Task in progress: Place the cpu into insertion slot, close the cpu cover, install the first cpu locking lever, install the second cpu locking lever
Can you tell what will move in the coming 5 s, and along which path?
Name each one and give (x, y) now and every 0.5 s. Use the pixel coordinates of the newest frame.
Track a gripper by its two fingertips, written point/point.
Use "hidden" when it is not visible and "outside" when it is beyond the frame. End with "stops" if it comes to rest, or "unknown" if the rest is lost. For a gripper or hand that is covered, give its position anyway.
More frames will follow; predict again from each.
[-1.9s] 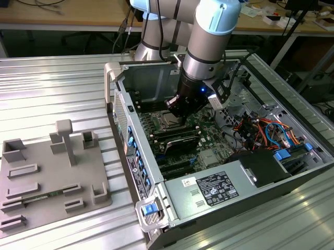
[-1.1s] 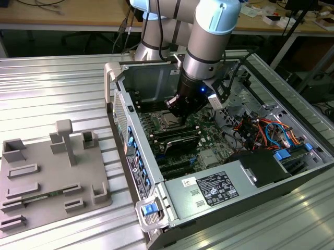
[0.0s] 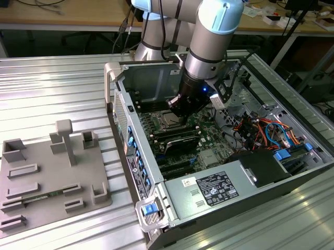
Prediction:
gripper: (185, 120)/(185, 120) (185, 120)/(185, 120) (186, 120)/(185, 120) (185, 121)/(185, 121) (183, 122)/(183, 122) (179, 125)/(179, 125) (177, 126)/(177, 126) (176, 126)/(176, 126) (174, 126)/(174, 126) (172, 126)/(172, 126) (170, 126)/(170, 126)

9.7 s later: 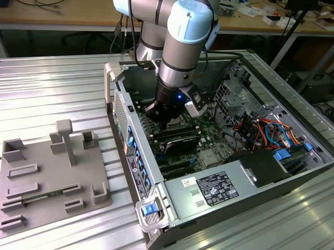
gripper: (164, 126)/(164, 126) (164, 126)/(164, 126) (164, 126)/(164, 126) (164, 126)/(163, 126) (165, 123)/(164, 123) (170, 117)/(169, 117) (179, 114)/(178, 114) (181, 118)/(181, 118) (181, 119)/(181, 119) (180, 120)/(180, 120) (179, 120)/(178, 120)

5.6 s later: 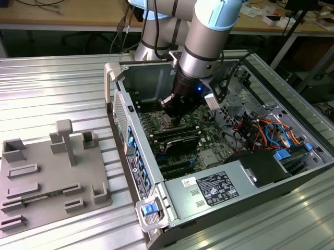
gripper: (177, 122)/(176, 122) (175, 124)/(175, 124) (172, 125)/(172, 125) (172, 126)/(172, 126) (171, 126)/(170, 126) (170, 126)/(170, 126) (170, 126)/(170, 126) stops

